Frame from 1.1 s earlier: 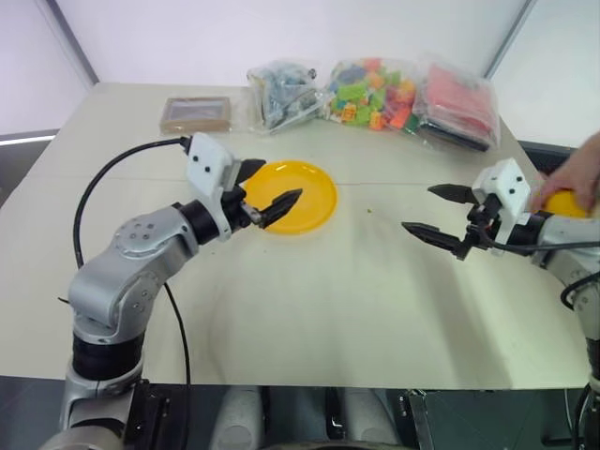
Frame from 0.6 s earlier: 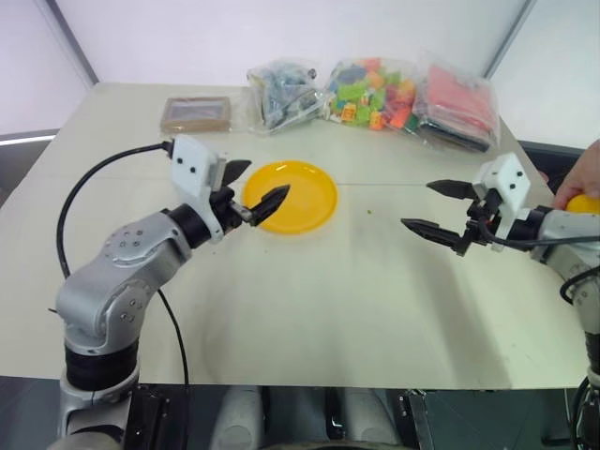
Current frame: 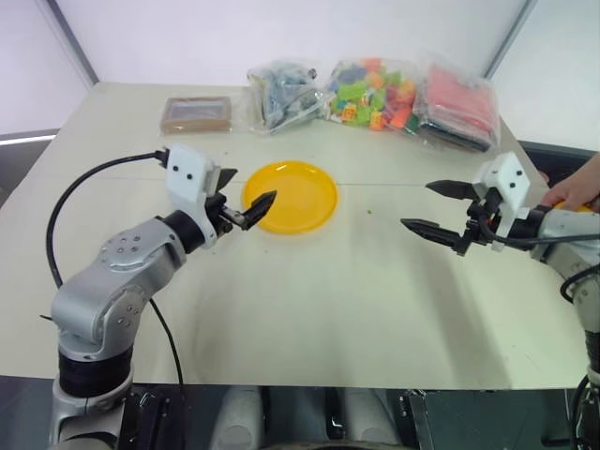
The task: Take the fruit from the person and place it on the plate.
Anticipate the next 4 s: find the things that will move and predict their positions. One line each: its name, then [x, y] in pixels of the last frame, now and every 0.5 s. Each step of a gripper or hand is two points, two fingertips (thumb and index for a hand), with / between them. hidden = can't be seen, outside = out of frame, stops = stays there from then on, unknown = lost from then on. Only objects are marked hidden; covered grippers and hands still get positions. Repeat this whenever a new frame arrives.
yellow mango: [572, 222] [492, 161] [392, 83] [389, 81] [389, 78] [378, 86] [331, 131] [294, 174] [294, 185]
left gripper: [237, 170]/[277, 191] [242, 170]/[281, 192] [247, 171]/[286, 193] [250, 161]/[289, 187] [252, 153]/[292, 181] [247, 152]/[289, 180] [226, 165]/[268, 190] [208, 173]/[251, 196] [207, 174]/[251, 198]
right gripper: [425, 185]/[400, 220] [426, 175]/[399, 207] [427, 162]/[397, 191] [417, 118]/[385, 134] [398, 98]/[369, 108] [376, 97]/[355, 103] [334, 144]/[314, 151] [306, 184]/[286, 192] [326, 178]/[299, 189]
person's hand: [564, 214]/[541, 208] [480, 151]/[463, 151] [375, 72]/[366, 80] [372, 68]/[363, 76] [370, 62]/[363, 69] [387, 72]/[377, 78] [482, 153]/[451, 152] [545, 214]/[495, 198] [552, 228]/[497, 199]

